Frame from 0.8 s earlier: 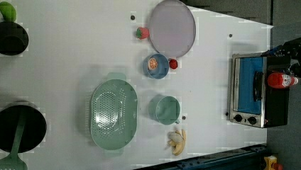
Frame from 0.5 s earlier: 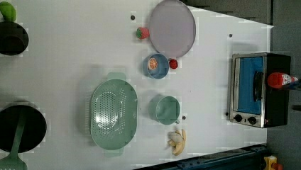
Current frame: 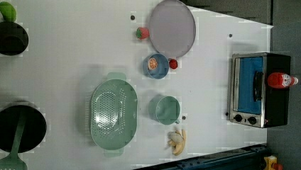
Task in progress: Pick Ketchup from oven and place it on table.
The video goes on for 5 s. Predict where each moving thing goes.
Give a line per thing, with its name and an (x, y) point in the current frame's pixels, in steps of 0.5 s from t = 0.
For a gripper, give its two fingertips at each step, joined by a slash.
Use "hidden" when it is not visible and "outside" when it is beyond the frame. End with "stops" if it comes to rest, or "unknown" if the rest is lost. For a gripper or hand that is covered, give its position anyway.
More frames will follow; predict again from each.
red ketchup bottle: (281, 80) (281, 80) (281, 80) (281, 80) (280, 82) (281, 82) (289, 79) (294, 72) (277, 65) (235, 68) (216, 80)
black robot gripper: outside outside outside (287, 73)/(287, 92) (282, 73)/(284, 93) (280, 74)/(285, 91) (289, 71)/(295, 88) (291, 64)/(300, 82) (271, 62)/(284, 78) (225, 70)/(244, 83) (207, 80)/(222, 91)

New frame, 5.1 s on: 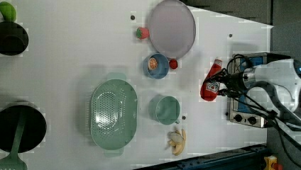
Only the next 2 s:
red ketchup bottle: (212, 82) (195, 86) stops
black robot gripper: (203, 83)/(217, 93) (186, 87)/(200, 99) (209, 66)/(221, 82) (246, 55)/(257, 75) (278, 46)/(287, 69)

